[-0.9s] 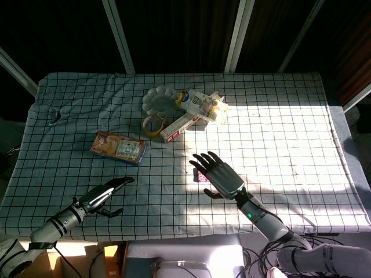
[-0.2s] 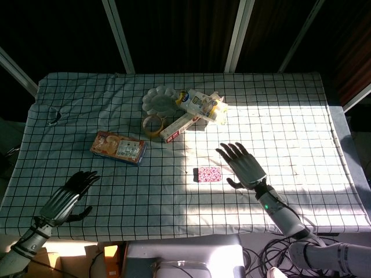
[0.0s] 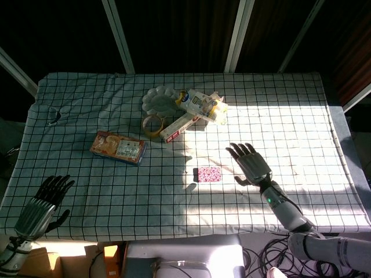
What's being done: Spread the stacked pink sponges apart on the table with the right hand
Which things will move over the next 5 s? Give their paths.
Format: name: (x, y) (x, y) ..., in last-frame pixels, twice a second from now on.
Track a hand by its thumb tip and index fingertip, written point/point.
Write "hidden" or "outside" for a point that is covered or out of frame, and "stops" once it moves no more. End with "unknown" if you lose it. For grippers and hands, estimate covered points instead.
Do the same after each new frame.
pink patterned sponge: (210, 174) (210, 174) (210, 174) (210, 174) (210, 174) (210, 174) (203, 176) (200, 195) (199, 202) stops
left robot hand: (69, 210)/(74, 181) (55, 223)/(57, 193) (57, 222)/(59, 192) (55, 222)/(58, 192) (54, 222)/(56, 193) stops
right robot hand: (235, 177)/(226, 148) (221, 183)/(212, 156) (217, 183)/(209, 160) (213, 183)/(207, 163) (212, 183)/(206, 165) (212, 182)/(206, 165) (206, 184)/(198, 166) (205, 201)/(194, 184) (207, 209)/(188, 185) (213, 184)/(203, 160) (213, 185)/(204, 162)

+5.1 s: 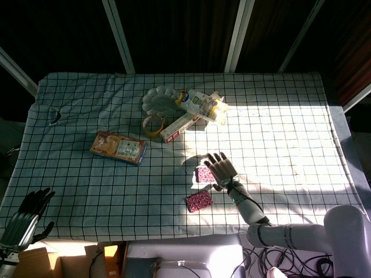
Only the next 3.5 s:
pink patterned sponge: (209, 174) (209, 174) (209, 175) (210, 174) (210, 177) (230, 196) stops
right robot hand: (213, 185)/(204, 162) (212, 183)/(206, 164) (211, 182)/(207, 165) (213, 182)/(206, 165) (215, 185)/(207, 167) (235, 203)/(225, 186) (246, 202)/(234, 177) (283, 206)/(281, 174)

